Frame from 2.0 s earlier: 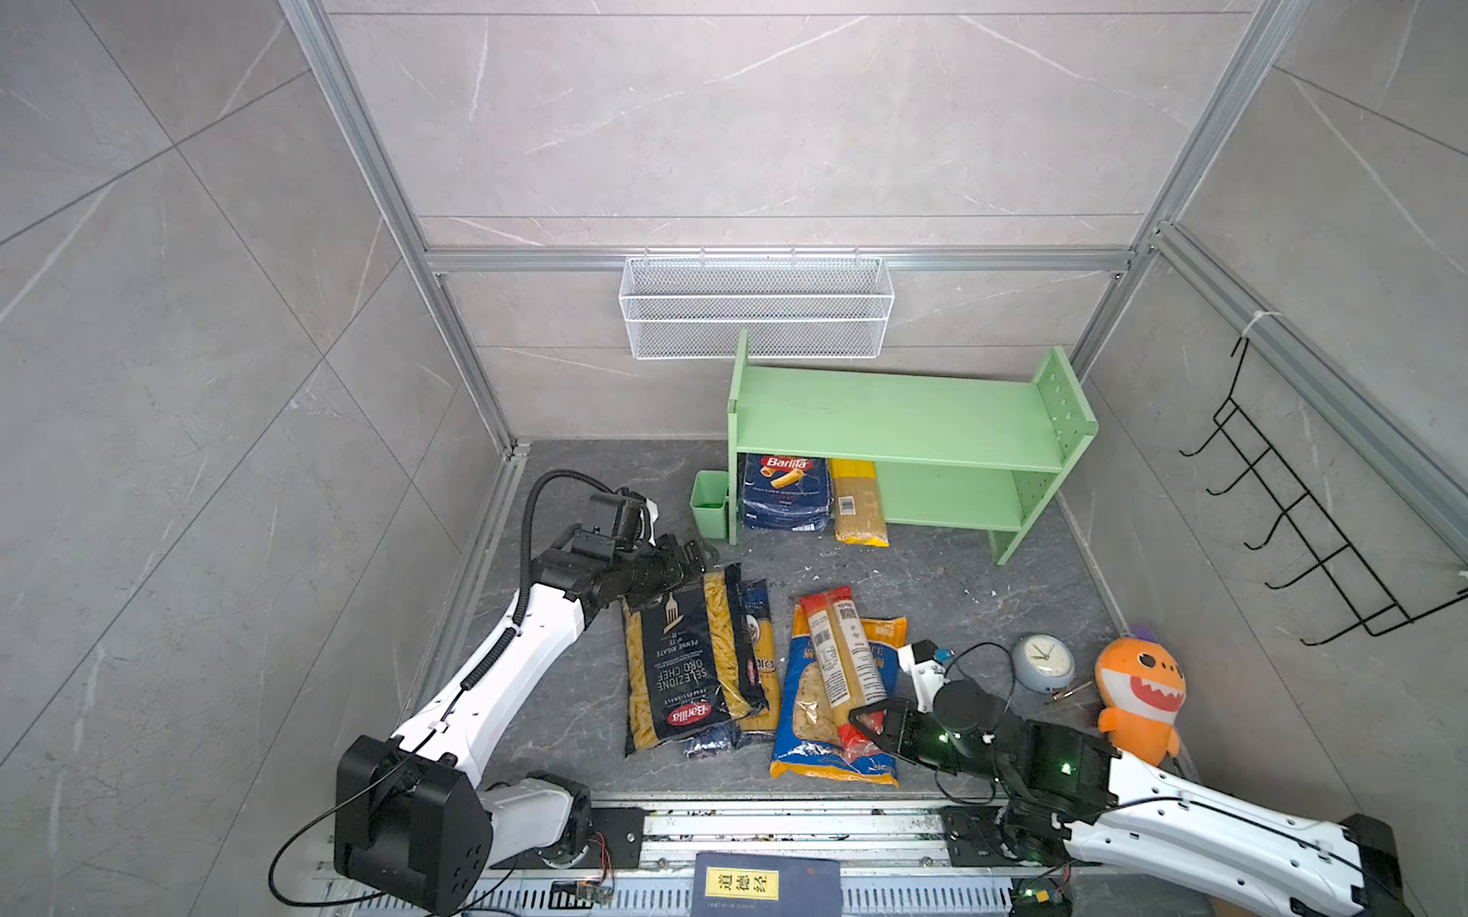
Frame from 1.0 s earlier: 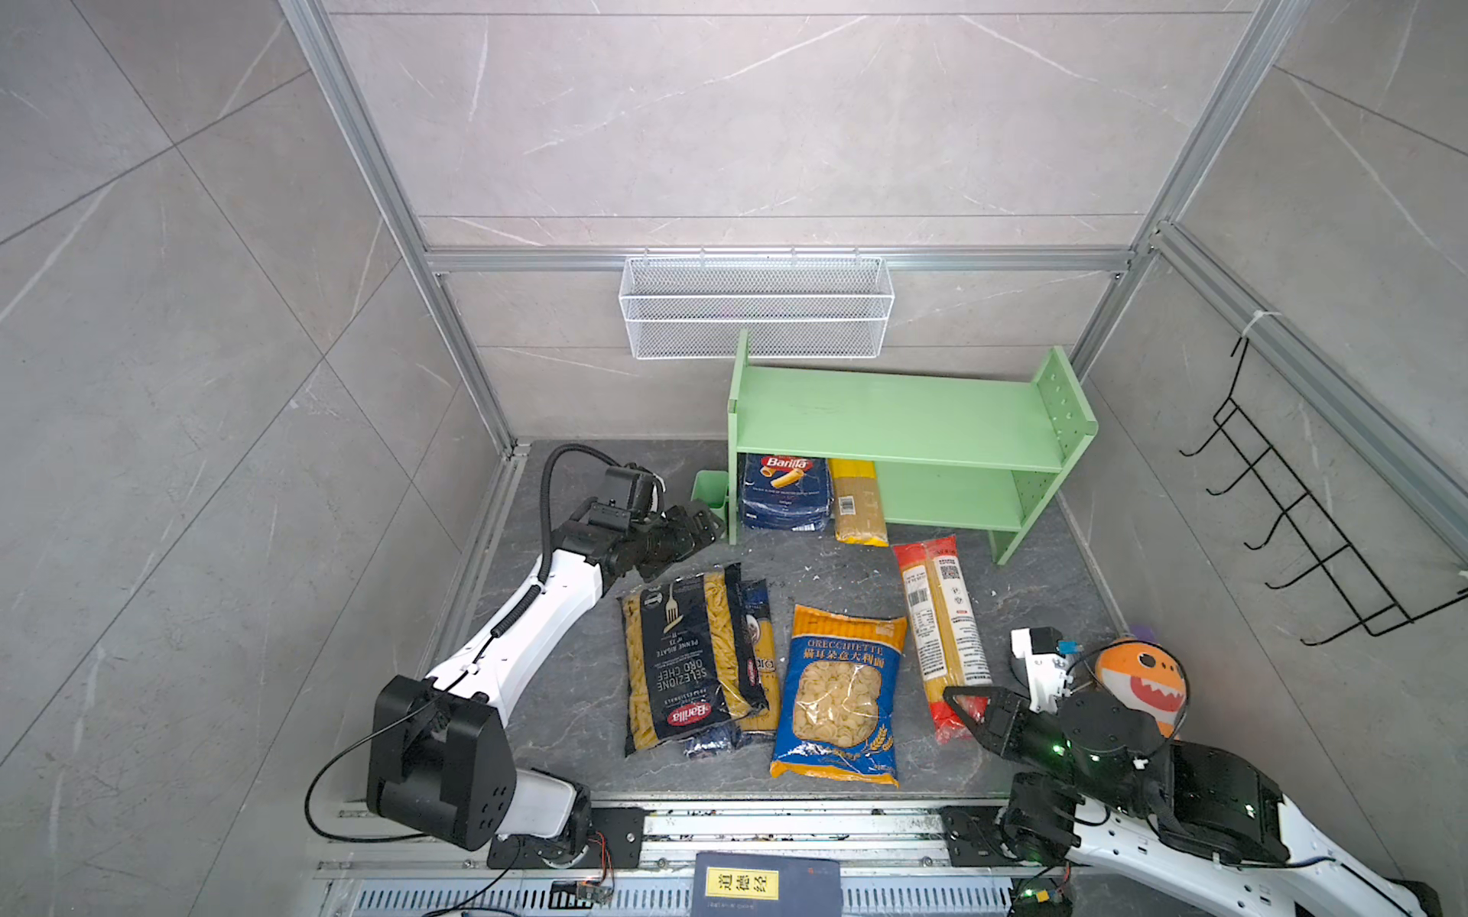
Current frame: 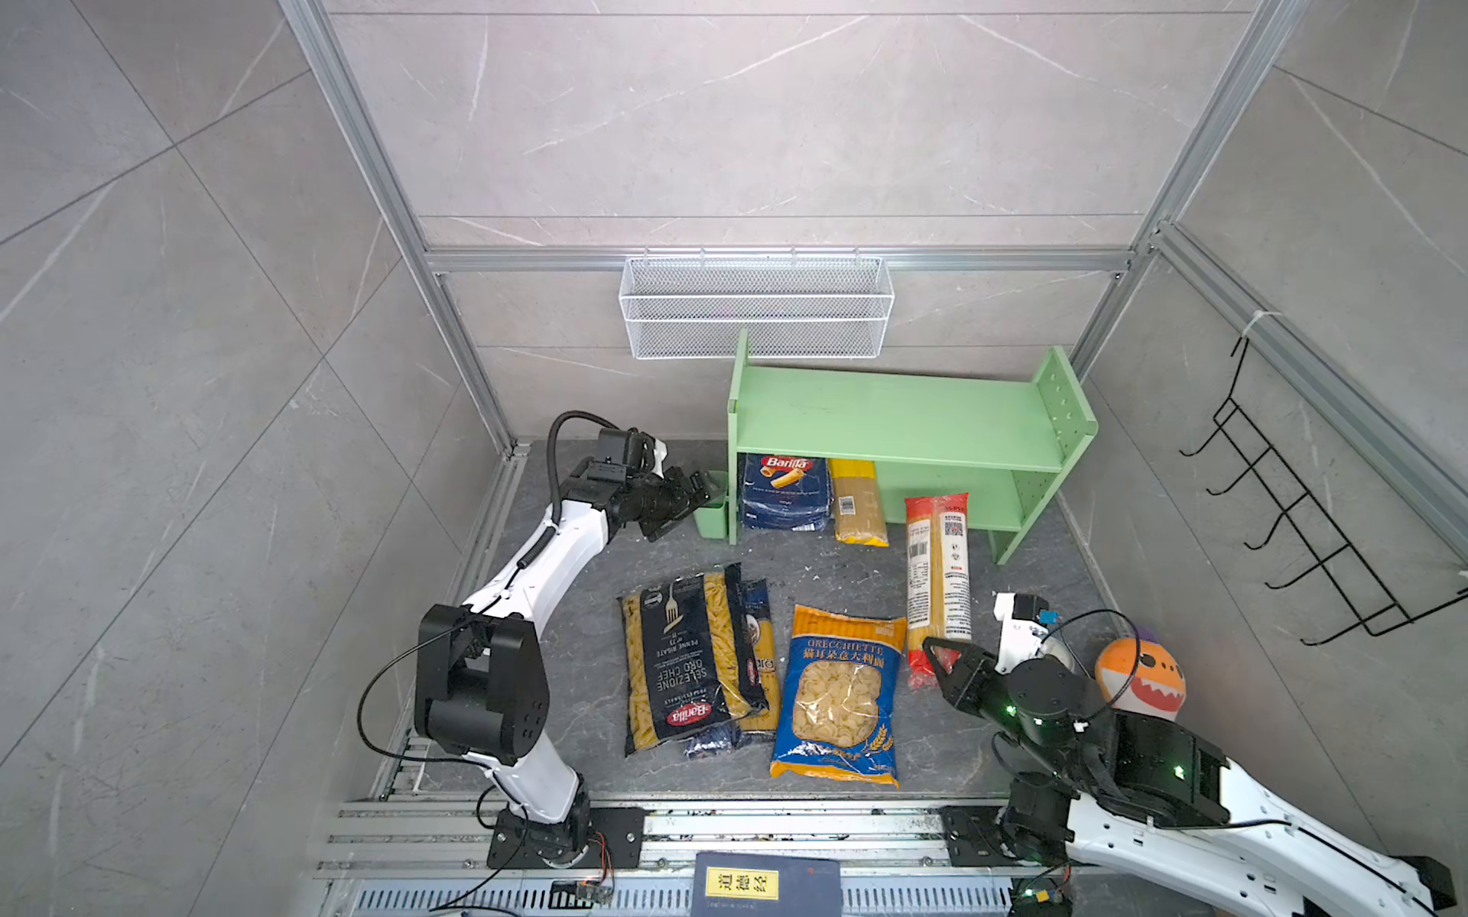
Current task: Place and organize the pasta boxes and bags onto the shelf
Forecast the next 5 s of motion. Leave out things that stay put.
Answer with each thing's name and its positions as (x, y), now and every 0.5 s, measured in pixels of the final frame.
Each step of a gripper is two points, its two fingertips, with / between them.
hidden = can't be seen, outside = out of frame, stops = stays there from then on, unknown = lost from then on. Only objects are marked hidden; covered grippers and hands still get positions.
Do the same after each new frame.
red-ended spaghetti pack: (938, 587) (938, 561) (923, 522) (916, 507) stops
left gripper: (711, 479)/(697, 504) (700, 475)/(687, 498) (686, 470)/(671, 496) (684, 472)/(668, 497) (678, 480)/(664, 507) (675, 494)/(659, 522) (671, 507)/(655, 534) (665, 528)/(649, 556) (656, 584)/(640, 613) (655, 613)/(638, 644) (653, 635)/(633, 662)
right gripper: (922, 642)/(934, 665) (920, 599)/(931, 618) (915, 552)/(926, 570) (911, 537)/(923, 553) (905, 527)/(918, 545) (898, 529)/(921, 560) (902, 536)/(926, 572) (914, 554)/(935, 591) (908, 614)/(933, 650) (842, 646)/(864, 673) (755, 650)/(769, 669)

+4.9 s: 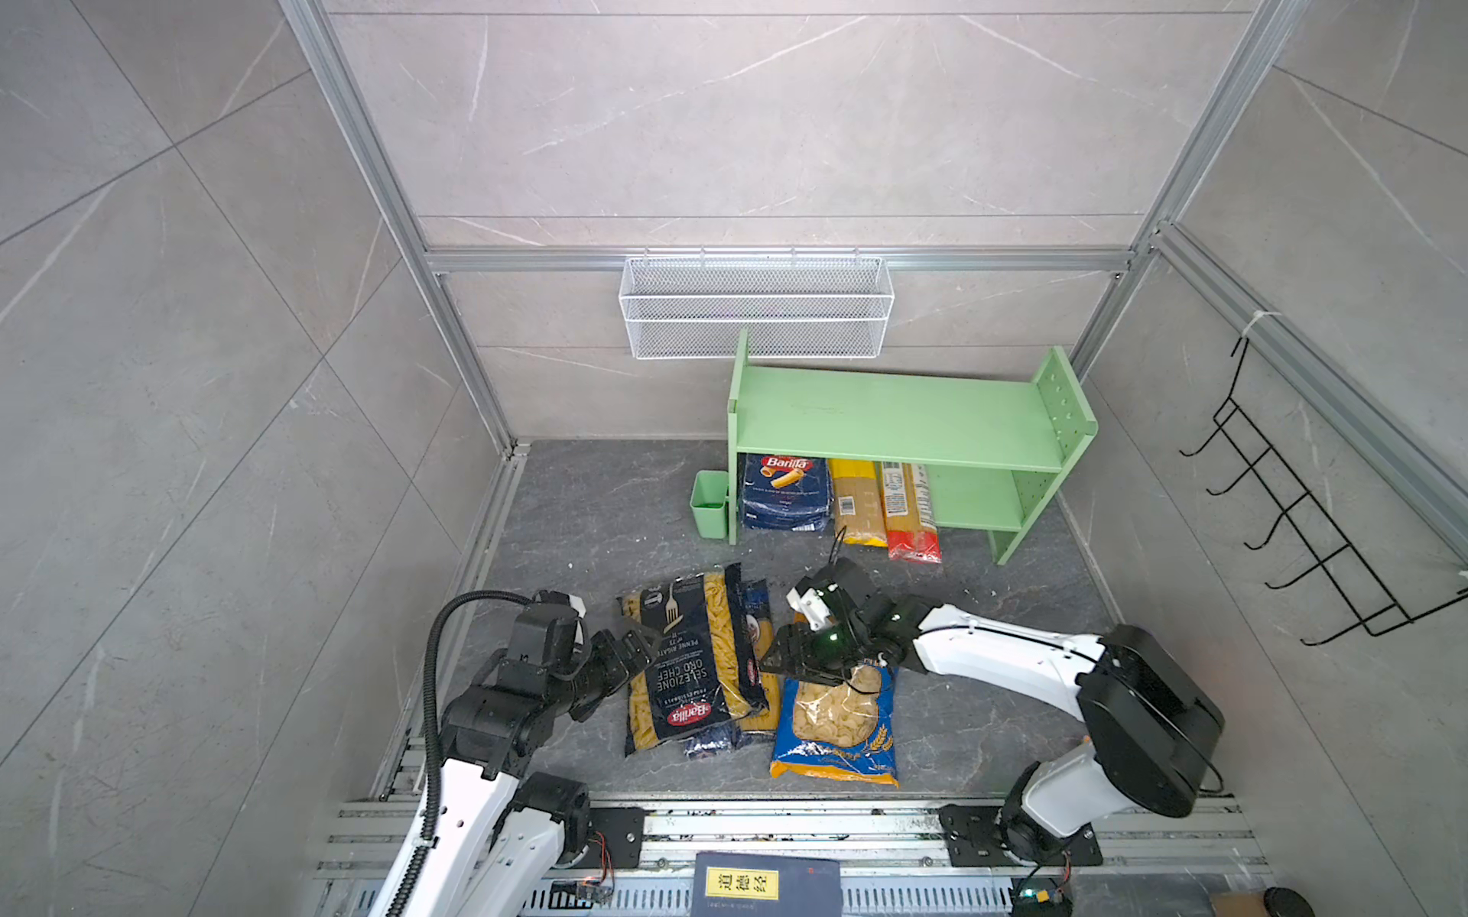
black penne bag: (693, 658) (670, 658) (626, 647) (604, 642) stops
blue and yellow spaghetti pack: (755, 663) (755, 663) (755, 663) (755, 663) (755, 662) (755, 659) (760, 652) (780, 639) (840, 624) (914, 600) (954, 571)
dark blue Barilla spaghetti pack: (700, 674) (685, 672) (648, 666) (628, 663) stops
left gripper: (654, 635)/(633, 663) (649, 630)/(630, 659) (640, 621)/(626, 652) (635, 608)/(623, 640) (638, 589)/(627, 622) (648, 574)/(638, 606) (660, 560)/(648, 591) (664, 545)/(653, 573) (670, 534)/(656, 562) (686, 516)/(673, 542) (700, 502)/(686, 527)
right gripper: (764, 653)/(778, 672) (711, 634)/(723, 656) (702, 630)/(708, 657) (705, 655)/(715, 691) (712, 702)/(731, 748) (727, 713)/(739, 752) (749, 702)/(760, 737) (778, 687)/(788, 722) (851, 692)/(858, 720) (914, 665)/(918, 693) (943, 628)/(945, 653)

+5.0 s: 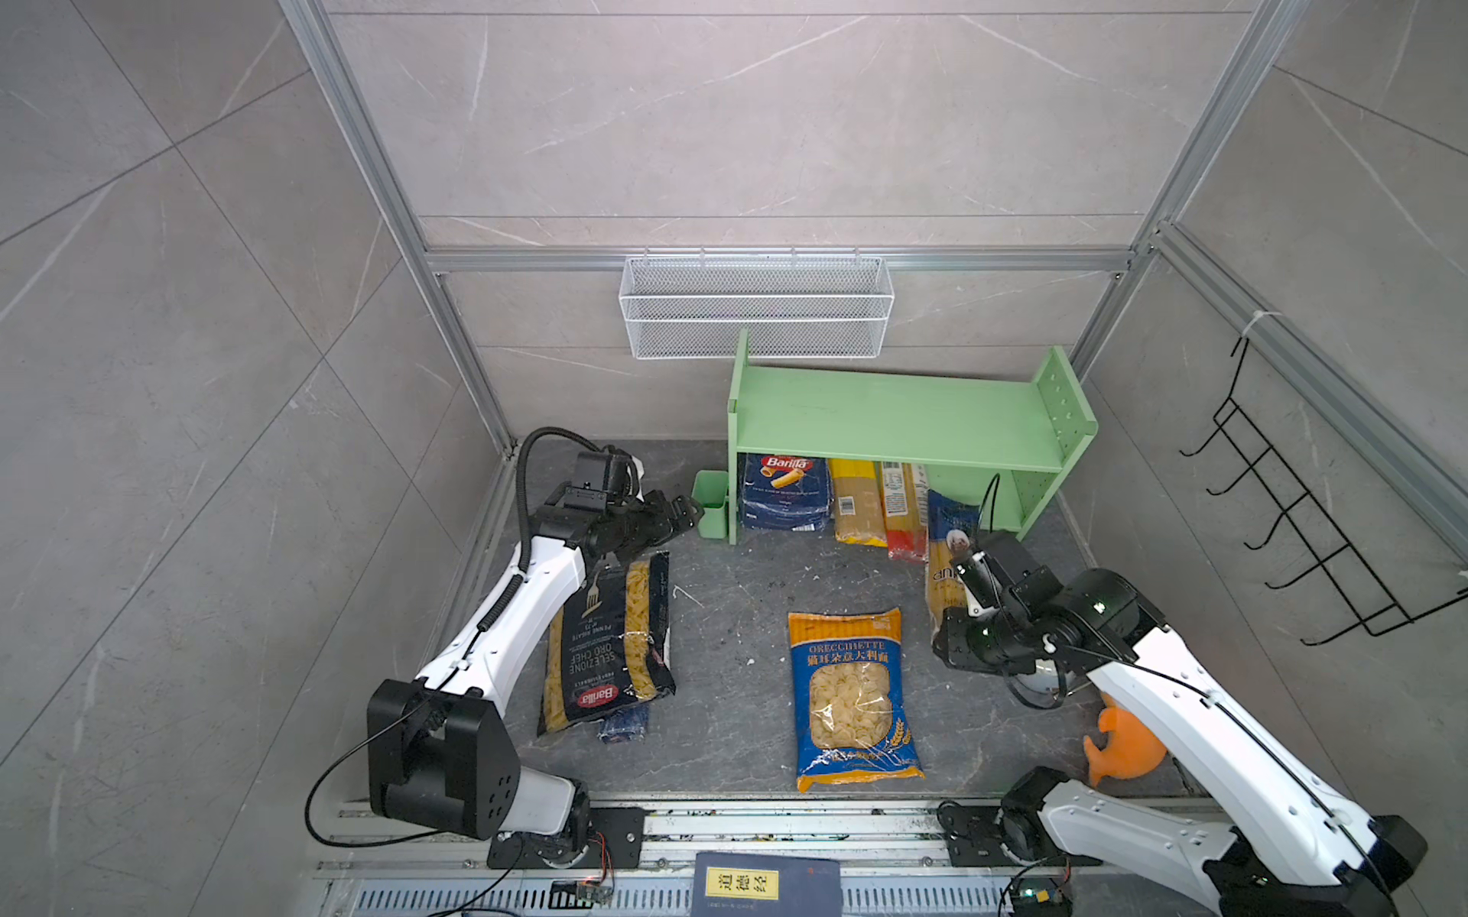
blue and yellow spaghetti pack: (954, 571) (959, 532) (959, 509) stops
left gripper: (700, 502)/(686, 527) (702, 484)/(688, 509) (700, 465)/(686, 491) (694, 463)/(681, 488) (687, 459)/(673, 484) (684, 457)/(670, 482) (682, 454)/(668, 481) (679, 456)/(665, 483) (673, 468)/(659, 496) (668, 496)/(653, 524) (660, 538)/(645, 569)
right gripper: (943, 628)/(945, 653) (952, 580)/(952, 603) (950, 552)/(952, 573) (947, 543)/(950, 563) (947, 535)/(950, 556) (945, 532)/(948, 553) (943, 530)/(945, 552) (953, 524)/(947, 552) (966, 531)/(957, 562) (972, 552)/(963, 587) (911, 591)/(907, 626)

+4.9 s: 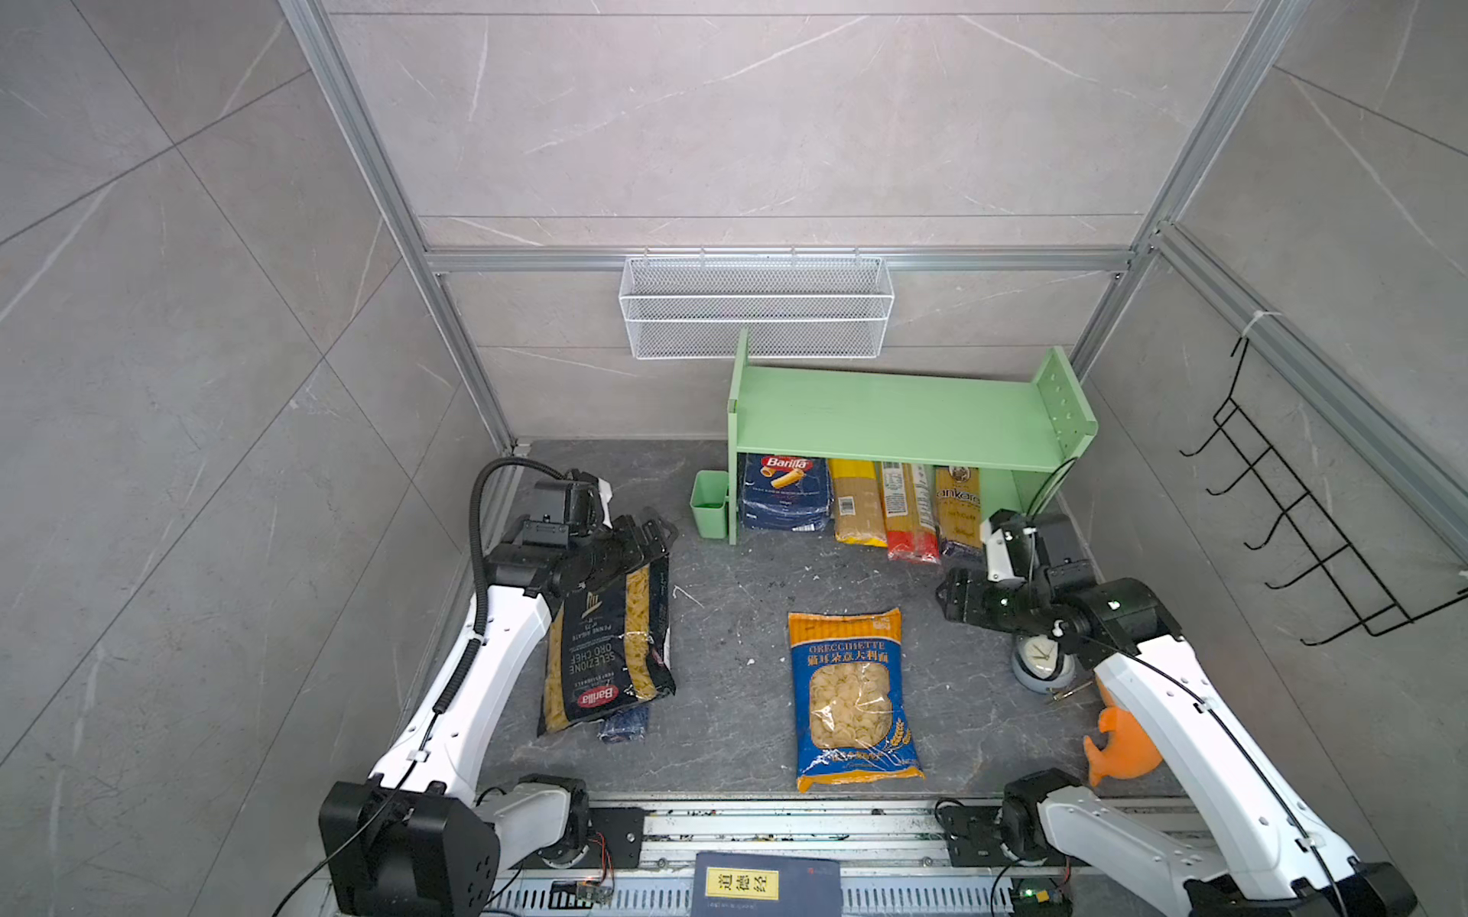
left gripper: (665, 525)/(651, 555) (645, 575)/(628, 610) (619, 606)/(605, 641) (595, 634)/(584, 668) (596, 635)/(581, 668) (593, 628)/(575, 660) (575, 608)/(557, 645) (572, 582)/(552, 622) (575, 565)/(552, 605) (577, 560)/(554, 599) (582, 554)/(560, 592)
right gripper: (950, 578)/(943, 612) (803, 626)/(810, 663) (733, 643)/(741, 676) (664, 659)/(674, 690) (613, 644)/(624, 676) (633, 684)/(653, 718) (616, 715)/(641, 753) (602, 721)/(625, 763) (585, 719)/(604, 757) (558, 710)/(571, 734) (619, 703)/(631, 724)

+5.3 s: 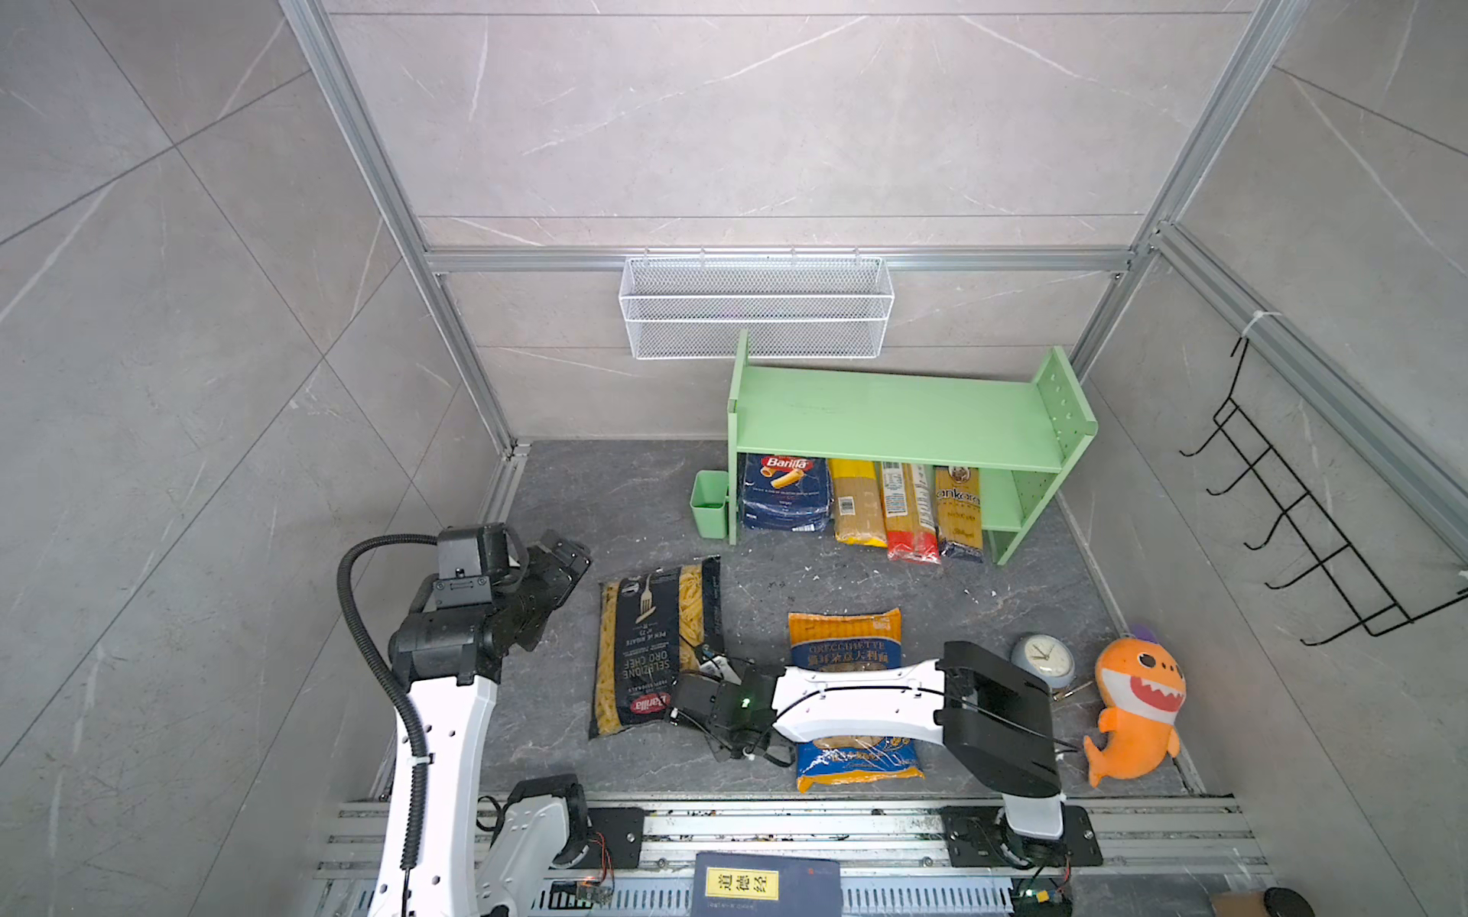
black penne bag: (658, 644) (700, 651) stops
dark blue Barilla spaghetti pack: hidden (803, 635) (835, 646) (845, 652) (854, 647) (871, 632) (898, 603) (922, 572) (931, 543) (943, 511) (950, 504)
left gripper: (585, 550)/(564, 587) (599, 536)/(578, 573) (631, 527)/(608, 566) (646, 503)/(623, 540) (658, 490)/(635, 527) (663, 481)/(640, 516) (668, 466)/(645, 499) (674, 450)/(651, 482) (680, 435)/(658, 467) stops
right gripper: (674, 699)/(686, 720) (764, 651)/(784, 681) (821, 667)/(844, 699) (861, 681)/(873, 708) (887, 683)/(895, 708) (907, 677)/(917, 701) (927, 656)/(939, 679) (941, 626)/(953, 649) (941, 584)/(954, 606) (950, 542)/(961, 563) (958, 534)/(967, 555)

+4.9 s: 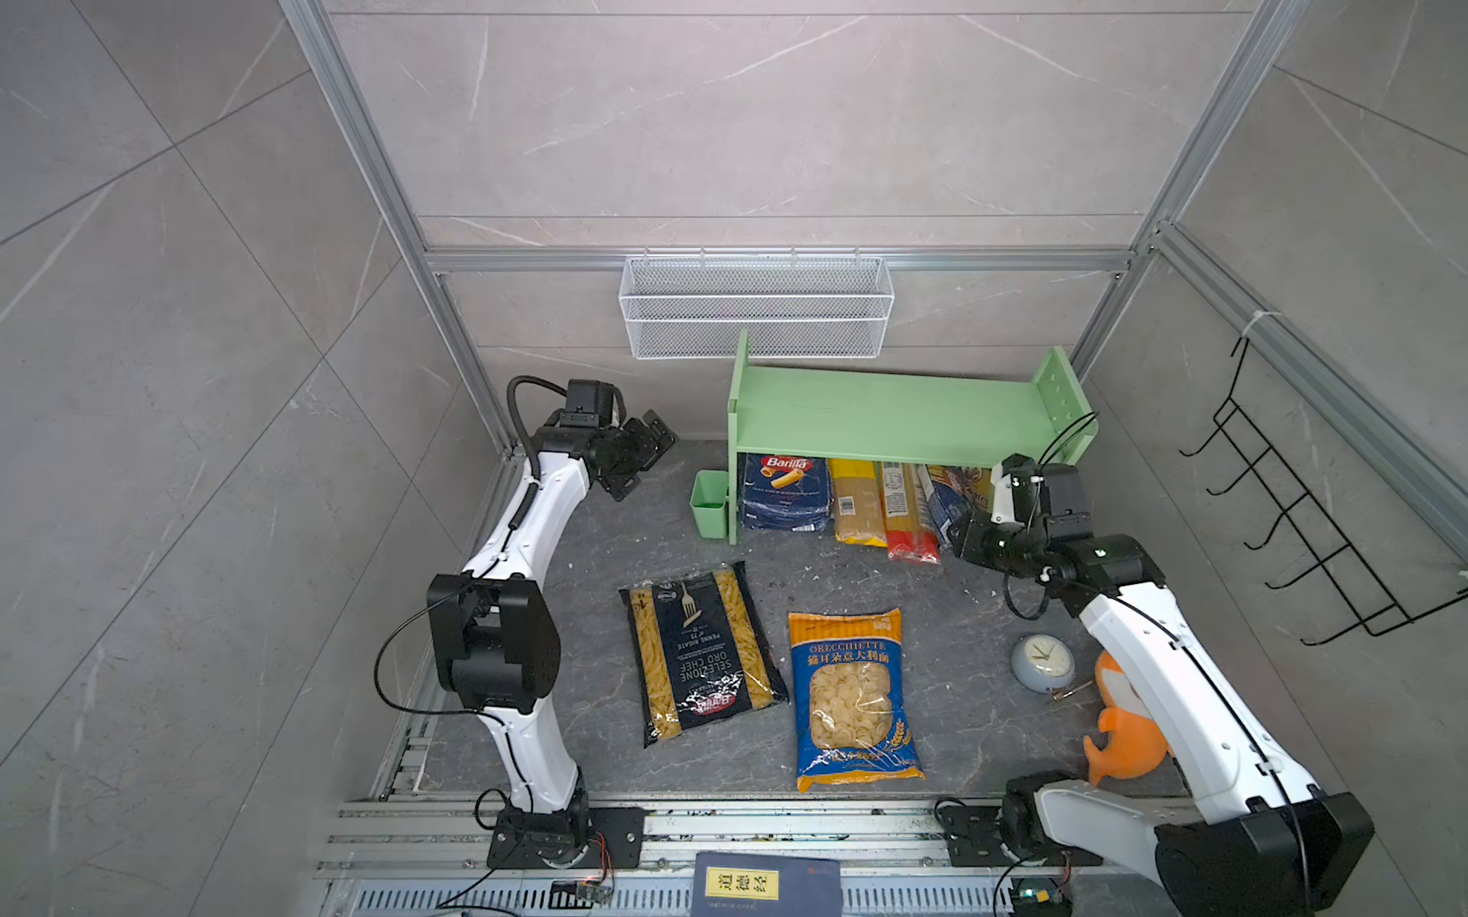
left gripper: (674, 426)/(654, 458) (672, 436)/(651, 468) (665, 446)/(644, 479) (649, 452)/(627, 485) (636, 459)/(613, 493) (626, 469)/(603, 501) (622, 471)/(599, 504) (620, 470)/(597, 504) (625, 511)/(602, 545) (630, 554)/(608, 589) (640, 623)/(617, 657)
right gripper: (959, 534)/(968, 555) (952, 536)/(961, 557) (946, 531)/(957, 552) (955, 530)/(964, 549) (954, 530)/(966, 547) (949, 531)/(964, 547) (947, 541)/(972, 554) (945, 558)/(983, 565) (920, 590)/(943, 610) (894, 624)/(900, 657) (803, 628)/(810, 662)

